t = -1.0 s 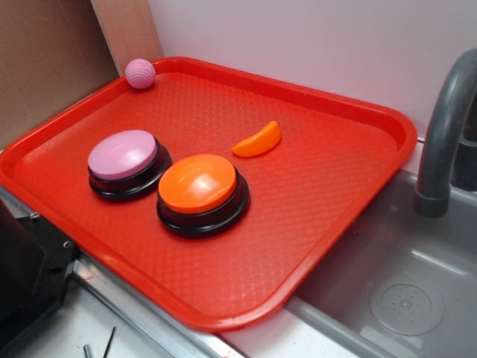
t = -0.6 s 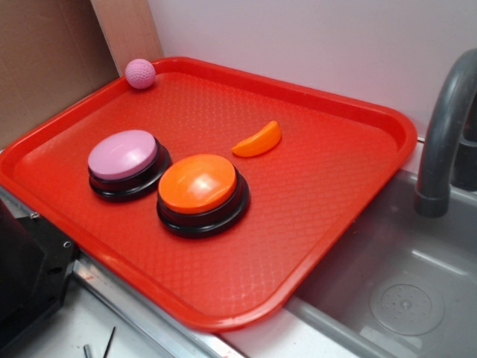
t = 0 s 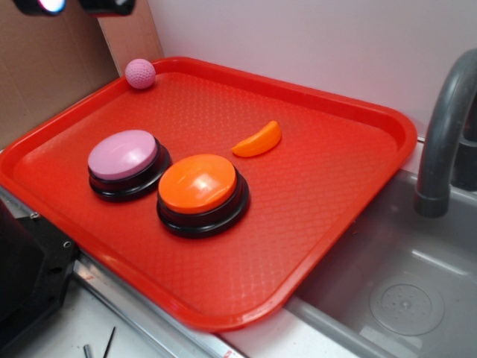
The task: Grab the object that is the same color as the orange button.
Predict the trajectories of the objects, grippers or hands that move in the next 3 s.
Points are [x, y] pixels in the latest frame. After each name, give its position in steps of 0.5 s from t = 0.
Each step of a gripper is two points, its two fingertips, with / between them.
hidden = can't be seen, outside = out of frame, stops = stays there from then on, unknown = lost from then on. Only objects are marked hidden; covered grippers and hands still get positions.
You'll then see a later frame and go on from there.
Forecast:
robot's right gripper: [57, 14]/[112, 12] [164, 59]/[223, 59] [217, 105]/[274, 107] [237, 125]/[291, 128] [244, 136]/[299, 140] [257, 141]/[287, 143] [260, 140]/[290, 142]

